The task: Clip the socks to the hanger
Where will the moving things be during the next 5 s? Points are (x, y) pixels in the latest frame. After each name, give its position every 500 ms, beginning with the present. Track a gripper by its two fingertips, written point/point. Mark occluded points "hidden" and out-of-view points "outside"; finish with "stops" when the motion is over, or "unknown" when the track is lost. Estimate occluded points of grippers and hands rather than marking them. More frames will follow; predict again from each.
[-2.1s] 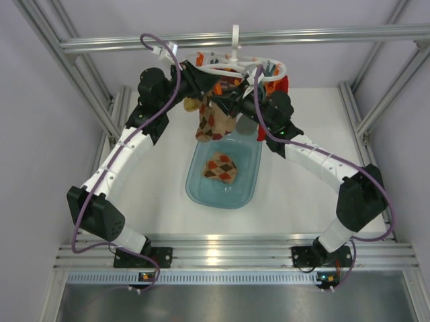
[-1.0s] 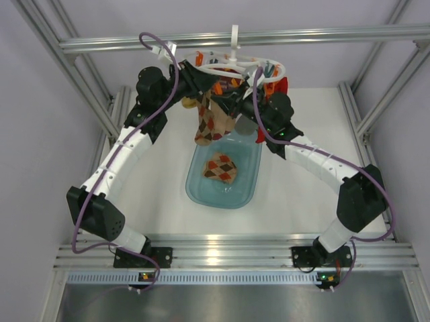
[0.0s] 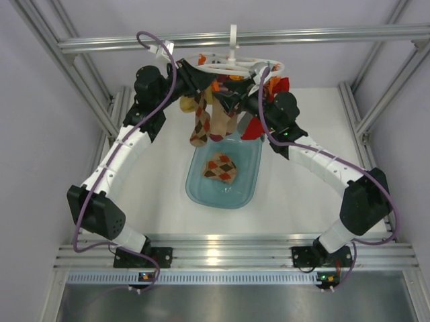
brown argyle sock: (220, 168) (220, 168) (220, 168) (220, 168) (220, 168) (220, 168) (220, 168) (220, 168) (220, 168) (225, 166) (223, 153)
robot's right gripper: (214, 91)/(224, 82) (217, 87)/(218, 86) (216, 88)/(217, 87) (213, 94)/(218, 88) (211, 101)/(220, 91) (217, 120)/(221, 113) (214, 156)/(216, 147) (218, 155)/(220, 150) (217, 161)/(220, 155) (225, 148)/(226, 148) (221, 149)/(222, 148)

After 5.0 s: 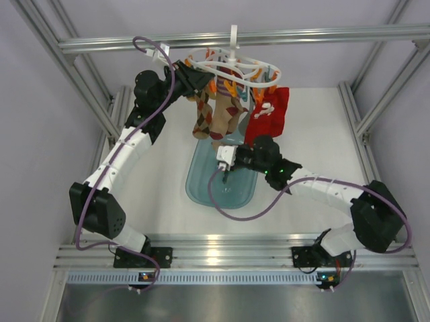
brown argyle sock: (223, 153) hidden (227, 183) (229, 180) (230, 155) (232, 131) (226, 126) (225, 118) (226, 119) (228, 122) (228, 124)
robot's right gripper: (221, 149)/(221, 148) (210, 184)/(208, 171) (208, 183)/(204, 170) (215, 186)/(214, 183) (221, 154)/(222, 153) (226, 118)/(227, 118) (225, 112)/(225, 112) (222, 103)/(222, 102) (222, 107)/(223, 106) (223, 108)/(223, 107) (223, 112)/(224, 112)

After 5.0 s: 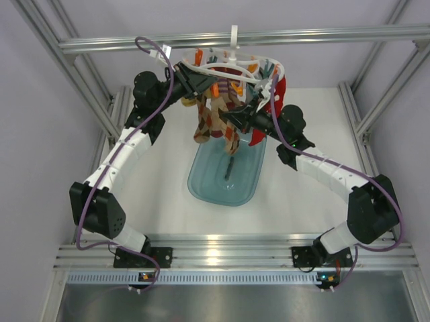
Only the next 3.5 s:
brown argyle sock: (228, 124) (228, 124) (228, 123) (226, 119) (224, 117) (219, 115) stops
robot's left gripper: (213, 79)/(216, 78) (214, 79)/(216, 78) (214, 79)/(217, 78) (215, 79)/(217, 78) (212, 80)/(218, 77) (199, 87)/(213, 84) (172, 112)/(192, 112) (158, 147)/(180, 151)
robot's right gripper: (223, 112)/(224, 112) (223, 112)/(224, 112) (223, 110)/(223, 109) (221, 103)/(221, 102) (221, 101)/(221, 100) (220, 102)/(223, 99) (227, 133)/(241, 117) (258, 154)/(278, 141)

